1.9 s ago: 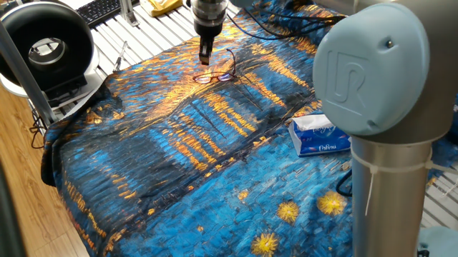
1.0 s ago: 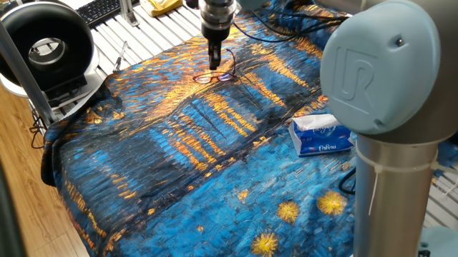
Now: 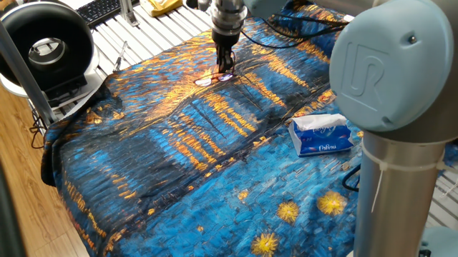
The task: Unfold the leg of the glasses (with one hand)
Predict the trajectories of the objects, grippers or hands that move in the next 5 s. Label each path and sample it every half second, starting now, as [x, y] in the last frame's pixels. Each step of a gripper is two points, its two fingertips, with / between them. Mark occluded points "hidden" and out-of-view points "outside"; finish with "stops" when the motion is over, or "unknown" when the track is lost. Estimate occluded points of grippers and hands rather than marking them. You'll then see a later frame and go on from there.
red-framed glasses: [217, 74] [217, 74] [217, 74] [216, 74] [216, 74] [217, 73] [217, 72] [214, 70] [214, 68] [217, 65] [221, 63]
gripper: [221, 73]/[219, 64] [221, 77]/[219, 68] [219, 79]/[218, 71] [217, 79]/[216, 72] [216, 78]/[214, 72] [215, 76]/[215, 73] [216, 73]/[216, 73] [213, 69]/[213, 69] [212, 63]/[212, 63] [217, 56]/[217, 56] [224, 52]/[224, 52]

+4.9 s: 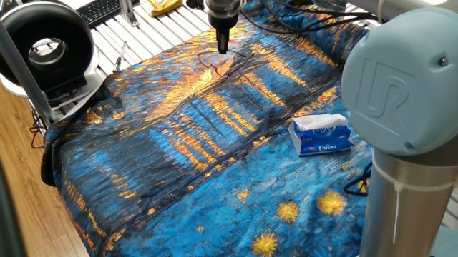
red-framed glasses: [220, 63] [224, 63] [228, 62] [233, 62] [239, 61] [240, 61] [236, 61] [230, 62] [224, 64] [220, 67] [218, 69]
gripper: [223, 52]/[223, 52] [229, 53]/[229, 52] [232, 54]/[232, 53] [238, 50]/[238, 50] [247, 47]/[247, 46] [248, 46]/[248, 46] [244, 48]/[244, 47] [237, 49]/[237, 48] [229, 53]/[230, 51] [223, 57]/[223, 55] [220, 59]/[220, 58]

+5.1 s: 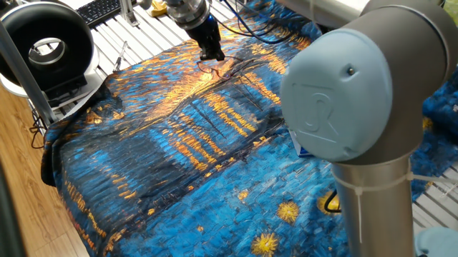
gripper: [220, 59]/[220, 58] [219, 65]/[220, 57] [220, 64]/[221, 56] [222, 58]/[224, 50] [225, 54]/[226, 48] [226, 47]/[226, 46] [216, 47]/[216, 47] [206, 51]/[206, 50] [205, 52]/[205, 52] [208, 56]/[208, 55] [213, 58]/[213, 58]

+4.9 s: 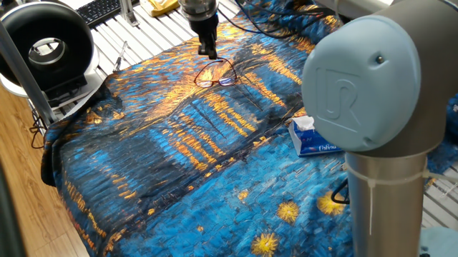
red-framed glasses: [216, 75] [216, 76] [216, 76] [216, 75] [216, 75] [216, 75] [217, 77] [218, 78] [225, 77] stops
gripper: [212, 58]/[213, 58] [218, 60]/[218, 59] [226, 60]/[226, 60] [221, 58]/[221, 58] [214, 59]/[214, 59] [215, 60]/[215, 60] [221, 65]/[221, 65] [230, 62]/[230, 62] [238, 60]/[238, 59] [238, 59]/[239, 59] [233, 65]/[233, 65]

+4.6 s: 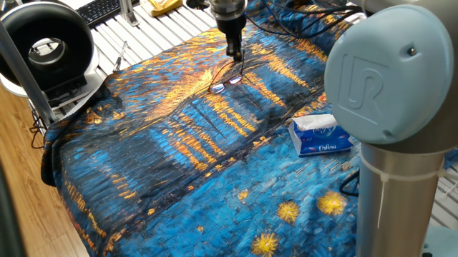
red-framed glasses: [228, 76] [228, 77] [229, 78] [230, 78] [230, 78] [230, 78] [230, 78] [229, 80] [231, 86] stops
gripper: [238, 60]/[238, 60] [232, 67]/[232, 66] [226, 71]/[226, 71] [223, 72]/[223, 72] [223, 64]/[223, 64] [228, 58]/[228, 58] [233, 62]/[233, 62] [234, 69]/[234, 69] [233, 79]/[233, 79] [228, 82]/[229, 81] [228, 80]/[228, 80]

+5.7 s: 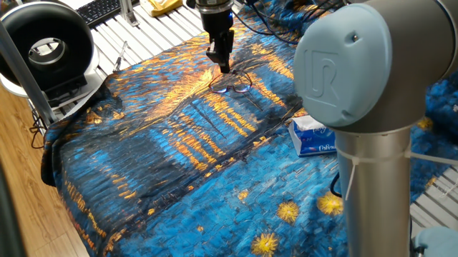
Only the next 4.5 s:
gripper: [224, 73]/[226, 71] [224, 72]/[228, 65] [225, 72]/[229, 64] [226, 71]/[230, 63] [229, 73]/[231, 66] [232, 73]/[234, 69] [231, 72]/[232, 69] [229, 69]/[230, 66] [230, 65]/[231, 62] [231, 62]/[231, 60]

